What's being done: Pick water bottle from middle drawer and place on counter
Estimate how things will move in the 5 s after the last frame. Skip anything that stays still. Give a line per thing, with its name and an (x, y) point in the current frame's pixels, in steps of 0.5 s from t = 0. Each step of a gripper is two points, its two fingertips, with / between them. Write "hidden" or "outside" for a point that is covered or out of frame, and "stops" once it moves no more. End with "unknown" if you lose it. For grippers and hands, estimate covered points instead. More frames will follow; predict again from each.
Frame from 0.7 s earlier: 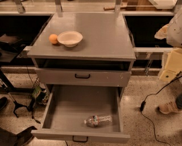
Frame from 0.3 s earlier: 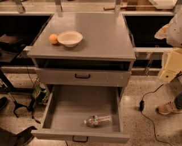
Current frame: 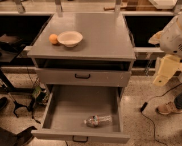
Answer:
clear plastic water bottle: (99, 121) (99, 121) (99, 121) (99, 121) (99, 121) (99, 121) (99, 121) (99, 121) (99, 121) (99, 119) (99, 115)
robot gripper: (157, 85)/(150, 42) (138, 103)/(132, 62) (121, 116)/(116, 79) (106, 123)/(102, 90) (97, 124)/(93, 94) (98, 126)/(94, 98) (99, 128)/(96, 102) (100, 129)/(98, 103) (101, 128)/(99, 108) (100, 125)/(99, 112) (100, 120)/(99, 111)

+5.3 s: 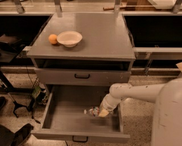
clear plastic water bottle: (100, 112) (105, 100) (113, 83) (122, 60) (119, 43) (111, 35) (106, 39) (101, 42) (95, 42) (93, 45) (94, 46)
white bowl: (70, 39) (70, 39) (70, 39) (70, 39) (70, 39) (70, 39) (70, 39) (70, 39) (70, 39) (68, 36) (68, 35)
robot gripper: (100, 116)/(100, 107) (106, 105)/(105, 96) (115, 89)/(113, 79) (123, 66)/(121, 56) (119, 49)/(118, 39) (111, 41)/(111, 31) (105, 44)/(106, 34) (99, 47)/(101, 37) (92, 48)/(94, 39) (90, 51)/(93, 41) (90, 52)/(93, 42)

